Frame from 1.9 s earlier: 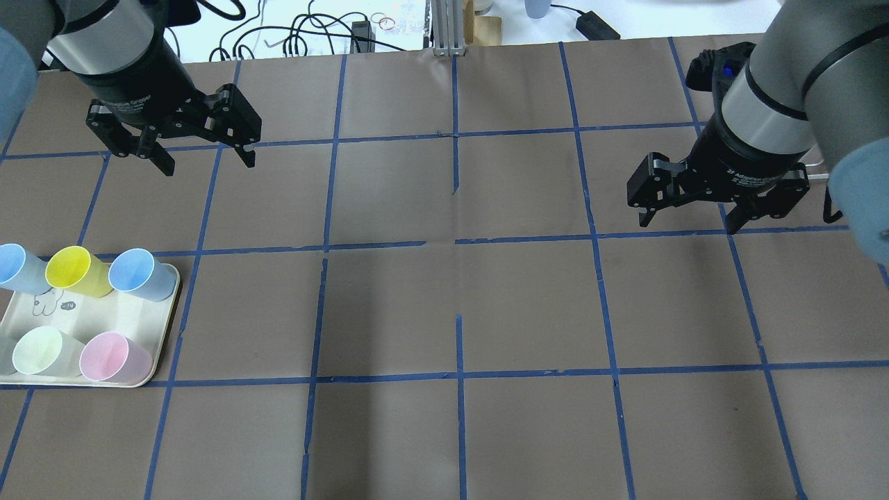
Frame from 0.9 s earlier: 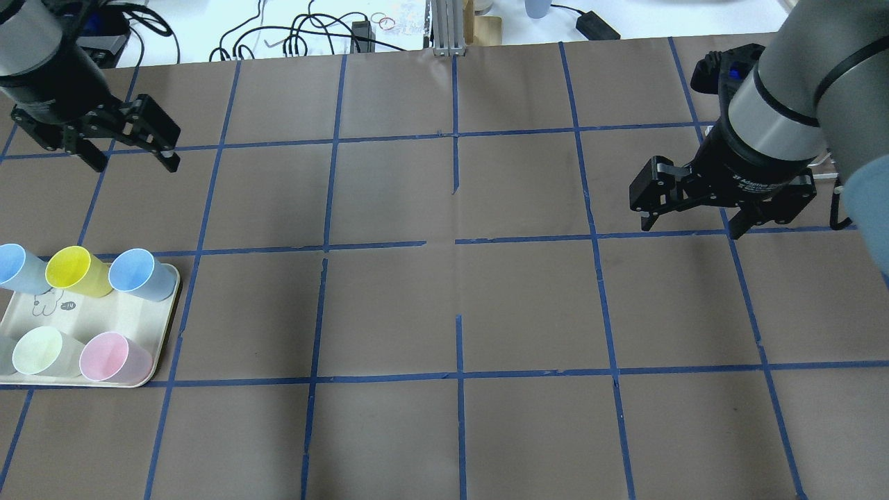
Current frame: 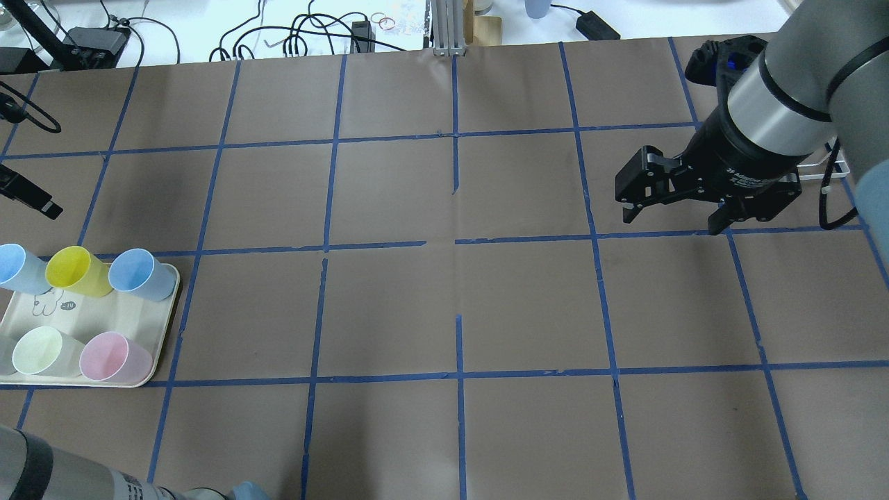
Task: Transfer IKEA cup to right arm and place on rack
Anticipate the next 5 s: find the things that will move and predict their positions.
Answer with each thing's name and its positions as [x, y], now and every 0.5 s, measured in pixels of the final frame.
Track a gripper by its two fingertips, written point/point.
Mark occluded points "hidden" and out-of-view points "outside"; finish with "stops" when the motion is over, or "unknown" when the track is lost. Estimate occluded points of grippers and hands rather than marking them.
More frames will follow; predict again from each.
yellow plastic cup: [79, 272] [79, 272] [79, 272] [79, 272] [79, 272] [79, 272] [79, 272] [69, 253] [57, 233] [115, 203] [231, 187]
robot's left gripper: [13, 191]/[52, 209] [17, 222]/[49, 239] [38, 237]/[67, 255] [42, 241]/[69, 261] [41, 245]/[70, 261] [47, 251]/[71, 263] [56, 258]/[67, 264] [51, 259]/[52, 260] [19, 232]/[19, 233] [88, 194]/[88, 195] [209, 192]/[210, 192]
robot's right gripper: [632, 216]/[710, 227] [553, 199]/[619, 225] [496, 172]/[552, 216] [499, 135]/[536, 196] [489, 124]/[511, 182] [488, 104]/[500, 169] [489, 82]/[492, 157] [489, 72]/[489, 147] stops

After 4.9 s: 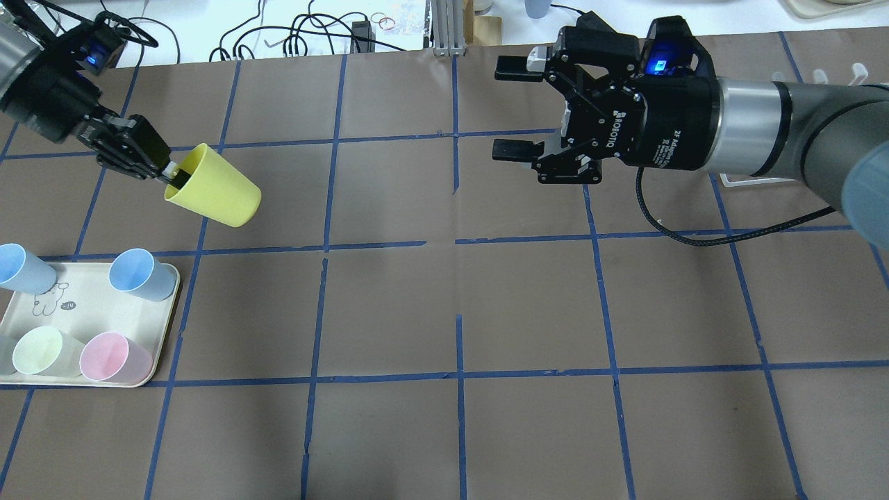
yellow plastic cup: [213, 186] [330, 190] [409, 165] [435, 147] [446, 149] [455, 153] [456, 154] [456, 154] [456, 157] [459, 150] [496, 135]
robot's left gripper: [190, 188]/[191, 188] [313, 206]/[313, 205] [402, 184]/[402, 183] [425, 173]/[425, 171] [440, 177]/[440, 176] [444, 179]/[444, 178] [445, 180]/[444, 178] [445, 180]/[445, 179] [445, 182]/[445, 180] [445, 192]/[442, 170] [429, 207]/[420, 155]
robot's right gripper: [495, 72]/[492, 146] [496, 74]/[493, 148] [498, 75]/[495, 150] [503, 76]/[499, 152] [500, 84]/[496, 161] [497, 88]/[494, 165] [482, 99]/[482, 171] [476, 103]/[477, 174] [471, 112]/[472, 168] [474, 109]/[474, 165] [504, 86]/[502, 143]

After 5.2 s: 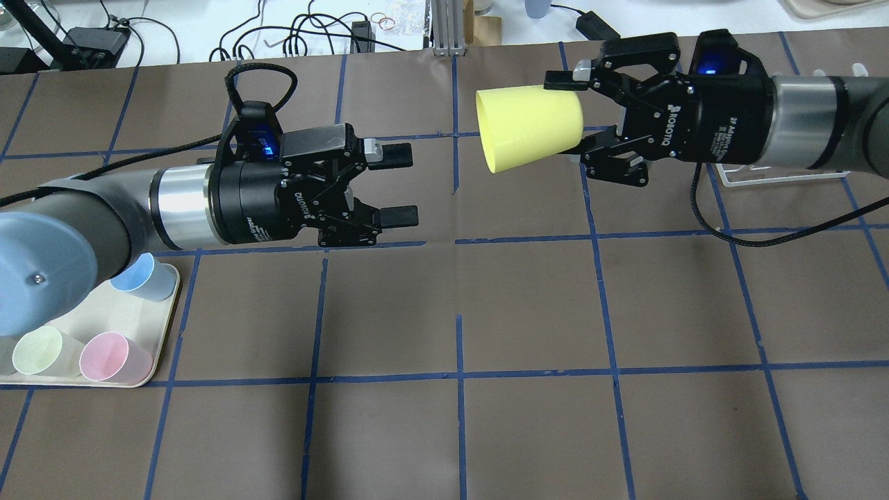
yellow plastic cup: [528, 126] [612, 156] [706, 188] [783, 180] [804, 154] [827, 135] [829, 127] [820, 121] [812, 123] [804, 127] [797, 136]
robot's left gripper: [421, 213]/[417, 159] [384, 243]/[408, 200] [309, 236]/[355, 215] [253, 188]/[318, 182] [216, 173]/[287, 163] [174, 166]/[248, 157] [168, 175]/[242, 172] [174, 180]/[247, 177] [175, 179]/[248, 176] [177, 167]/[250, 161] [181, 150]/[256, 146]
robot's right gripper: [542, 84]/[539, 141] [618, 113]/[628, 161] [695, 153]/[728, 175] [767, 153]/[812, 157] [787, 131]/[833, 129] [811, 113]/[856, 106] [815, 108]/[858, 99] [808, 102]/[849, 93] [800, 104]/[839, 96] [793, 108]/[831, 101] [785, 117]/[822, 111]

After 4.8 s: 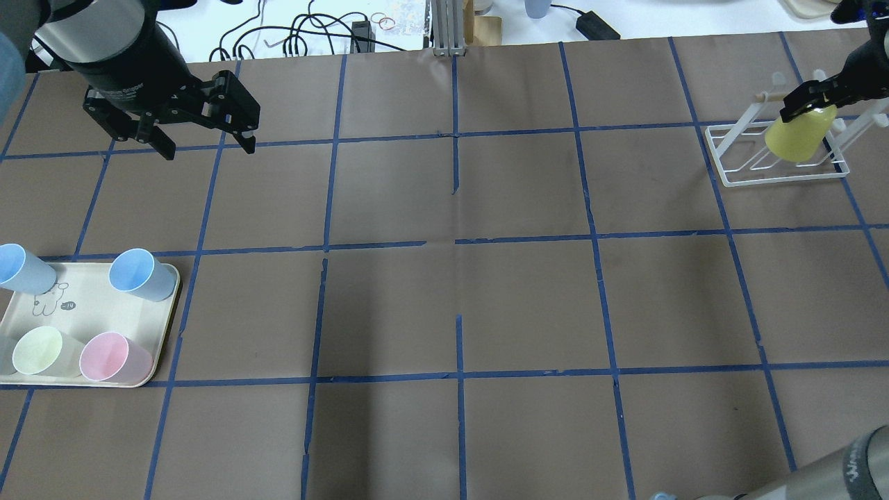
yellow plastic cup: [800, 132] [793, 140] [790, 145] [787, 148] stops
robot's right gripper: [789, 113]/[826, 106] [782, 121]/[818, 115] [778, 127]/[813, 121] [778, 130]/[814, 124] [776, 132]/[817, 125] [783, 128]/[837, 121] [781, 132]/[845, 133] [686, 150]/[761, 156] [633, 191]/[714, 200] [632, 209]/[714, 218] [632, 210]/[713, 218]

